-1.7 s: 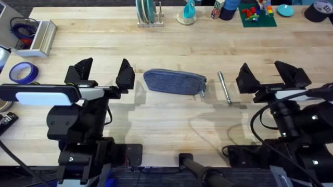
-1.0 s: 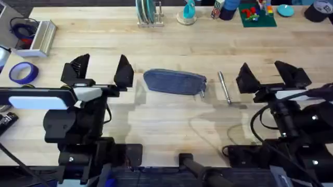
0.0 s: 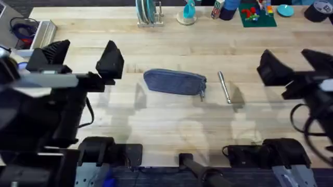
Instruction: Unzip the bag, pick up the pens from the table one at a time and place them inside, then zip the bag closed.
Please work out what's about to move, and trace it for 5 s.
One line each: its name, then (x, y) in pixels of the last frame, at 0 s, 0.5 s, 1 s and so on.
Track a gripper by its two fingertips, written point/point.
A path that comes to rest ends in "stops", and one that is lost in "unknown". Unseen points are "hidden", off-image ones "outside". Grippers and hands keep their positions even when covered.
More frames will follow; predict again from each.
robot's left gripper: (69, 42)/(107, 41) (58, 23)/(101, 23) (73, 31)/(111, 31) (94, 45)/(125, 45) (95, 51)/(126, 52) (96, 57)/(126, 57) (104, 54)/(132, 61) (119, 53)/(139, 75) (126, 57)/(137, 79) (132, 51)/(136, 75) (135, 51)/(135, 74)
robot's right gripper: (268, 52)/(303, 52) (279, 29)/(317, 30) (269, 36)/(305, 37) (255, 43)/(286, 46) stops

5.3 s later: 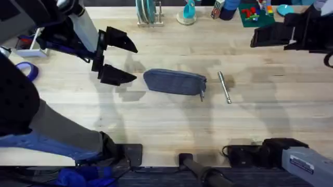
robot's left gripper: (137, 52)/(136, 75) (139, 54)/(137, 75) (146, 55)/(144, 76) (153, 57)/(149, 79) (154, 61)/(150, 81) (155, 63)/(150, 82) (153, 72)/(153, 72) stops
robot's right gripper: (255, 43)/(285, 46) (255, 43)/(285, 46) (255, 43)/(285, 46) (255, 43)/(285, 46) (255, 43)/(285, 46) (255, 43)/(285, 46) (255, 43)/(285, 46) (255, 43)/(285, 46) (254, 51)/(284, 57) (248, 61)/(277, 71) (220, 75)/(246, 81)

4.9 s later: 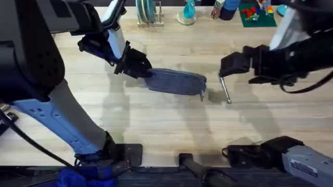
robot's right gripper: (224, 73)/(251, 80) (207, 82)/(231, 86) (193, 89)/(217, 90) (188, 82)/(209, 84) (193, 84)/(209, 85) (196, 84)/(206, 85) (201, 86)/(201, 86) (202, 85)/(202, 85) (202, 81)/(202, 81) (200, 79)/(200, 79) (196, 77)/(196, 77)

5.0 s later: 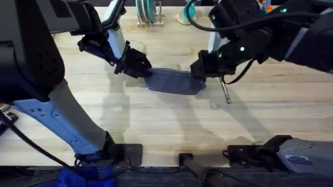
robot's left gripper: (153, 72)/(153, 72) (153, 72)/(153, 72) (152, 72)/(152, 72) (152, 72)/(152, 72) (152, 72)/(152, 72) (152, 72)/(152, 72) (152, 72)/(152, 72) (153, 72)/(153, 72) (153, 72)/(153, 72) (155, 63)/(151, 81) (155, 62)/(151, 82)
robot's right gripper: (196, 77)/(196, 77) (190, 71)/(190, 71) (180, 69)/(180, 69) (167, 68)/(167, 68) (161, 67)/(161, 67) (155, 69)/(155, 69) (155, 69)/(155, 69) (140, 70)/(162, 69) (139, 71)/(162, 70) (142, 70)/(166, 68) (156, 61)/(179, 60)

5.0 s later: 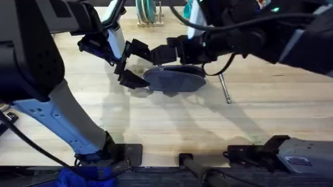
robot's left gripper: (155, 62)/(151, 82) (154, 63)/(150, 82) (142, 48)/(138, 66) (136, 40)/(136, 56) (125, 29)/(129, 54) (124, 29)/(130, 56) (134, 34)/(140, 60) (132, 33)/(139, 61) stops
robot's right gripper: (156, 61)/(179, 60) (174, 57)/(197, 55) (184, 53)/(207, 48) (189, 59)/(211, 49) (193, 70)/(214, 56) (200, 81)/(214, 58) (205, 72)/(205, 72) (202, 75)/(202, 75) (198, 72)/(198, 72) (195, 74)/(195, 74) (193, 75)/(193, 75)

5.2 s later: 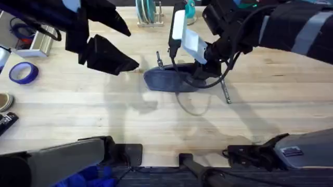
robot's right gripper: (193, 75)/(193, 74) (192, 86)/(193, 64) (192, 86)/(193, 64) (192, 81)/(197, 58) (193, 78)/(205, 57) (209, 80)/(230, 66) (221, 85)/(247, 78) (218, 81)/(244, 76) (215, 85)/(239, 82) (211, 89)/(233, 85) (211, 88)/(232, 85)

